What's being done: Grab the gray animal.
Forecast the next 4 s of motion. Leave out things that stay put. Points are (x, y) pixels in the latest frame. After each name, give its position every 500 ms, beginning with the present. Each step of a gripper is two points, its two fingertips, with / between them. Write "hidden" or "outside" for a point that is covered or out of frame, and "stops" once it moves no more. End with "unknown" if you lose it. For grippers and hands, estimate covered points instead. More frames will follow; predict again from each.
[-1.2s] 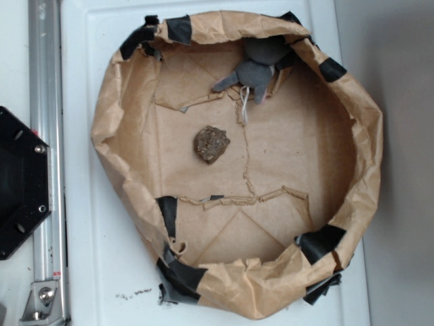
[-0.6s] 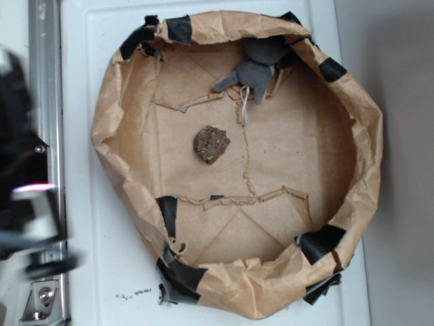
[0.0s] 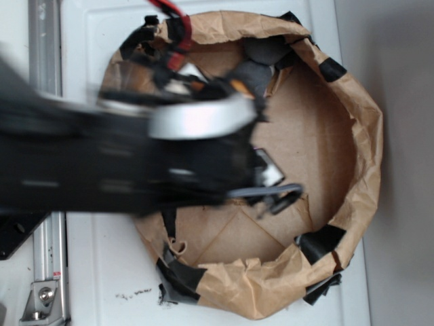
gray plush animal: (258, 67) (258, 67) (258, 67) hidden hidden hidden (267, 122) (270, 126) (273, 129)
brown paper bag with black tape: (239, 163) (239, 163) (239, 163) (239, 157) (239, 155) (240, 168) (241, 182) (240, 188) (238, 189)
white plastic lid: (212, 170) (212, 170) (212, 170) (212, 169) (212, 168) (213, 178) (214, 188) stops
black robot gripper: (202, 80)/(263, 166) (241, 68)/(292, 137) (252, 62)/(304, 128) (247, 46)/(294, 96) (244, 46)/(292, 90) (244, 67)/(279, 120) (243, 87)/(267, 150) (254, 100)/(266, 167) (266, 105)/(271, 173)

